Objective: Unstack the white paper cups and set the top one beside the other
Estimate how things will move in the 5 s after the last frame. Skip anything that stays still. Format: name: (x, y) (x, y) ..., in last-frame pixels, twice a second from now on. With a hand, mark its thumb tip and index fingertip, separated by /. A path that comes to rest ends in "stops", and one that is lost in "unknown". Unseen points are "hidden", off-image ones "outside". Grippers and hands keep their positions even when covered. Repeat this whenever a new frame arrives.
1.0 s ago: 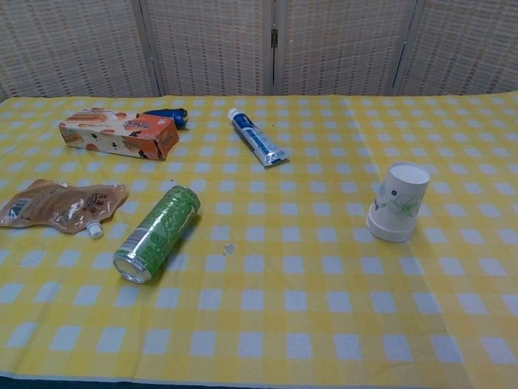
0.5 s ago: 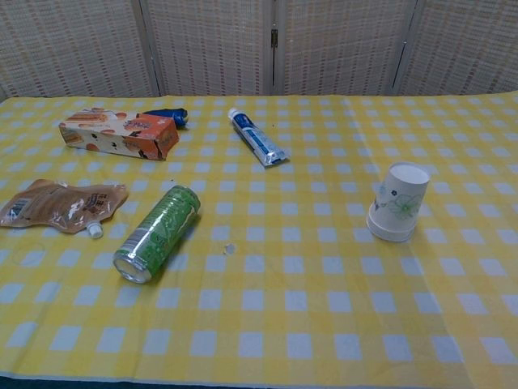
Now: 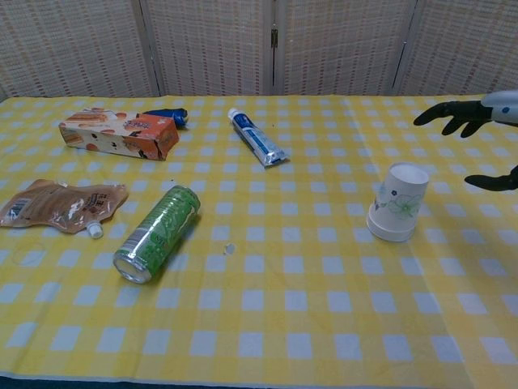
white floral paper cup: (400, 199) (400, 199) (400, 199) (403, 190) (418, 159) (406, 146) (363, 176) (351, 199) (350, 207) (348, 211) (348, 211)
five-fingered robot hand: (465, 179)/(414, 123) (422, 187)/(384, 158) (419, 188)/(385, 164) (423, 180)/(391, 159) (445, 148)/(408, 124) (435, 132)/(395, 107) (385, 165)/(350, 143) (367, 189)/(336, 169) (365, 198)/(334, 178) (385, 176)/(340, 127) outside

